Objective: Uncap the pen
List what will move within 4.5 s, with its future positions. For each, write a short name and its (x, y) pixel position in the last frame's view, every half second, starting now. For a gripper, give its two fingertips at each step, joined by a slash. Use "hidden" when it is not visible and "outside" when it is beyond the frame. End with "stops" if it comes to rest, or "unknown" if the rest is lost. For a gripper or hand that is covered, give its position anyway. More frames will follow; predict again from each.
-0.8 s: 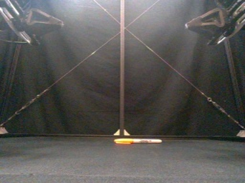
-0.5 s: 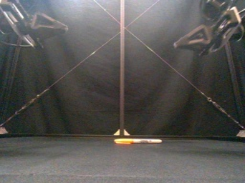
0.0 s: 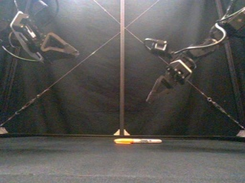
white marker pen body: (141, 141) (141, 141) (137, 133) (129, 114) (117, 90) (108, 73) (106, 69) (106, 69) (107, 68) (122, 65)
orange pen cap: (124, 141) (124, 141) (119, 133) (109, 112) (98, 85) (90, 66) (88, 62) (88, 61) (87, 61) (76, 55)
robot's left gripper: (69, 50)/(68, 50) (70, 55)/(68, 52) (72, 58)/(66, 49) (74, 62)/(72, 52) (78, 62)/(77, 49) (78, 64)/(78, 49) (83, 72)/(84, 58) (83, 70)/(84, 56) (83, 64)/(83, 59) (72, 57)/(71, 52)
robot's right gripper: (148, 91)/(148, 91) (145, 120)/(144, 119) (151, 133)/(150, 131) (149, 125)/(148, 125) (129, 81)/(129, 82) (122, 69)/(121, 70) (119, 64)/(119, 65) (119, 65)/(119, 66) (122, 65)/(121, 67) (136, 61)/(135, 62)

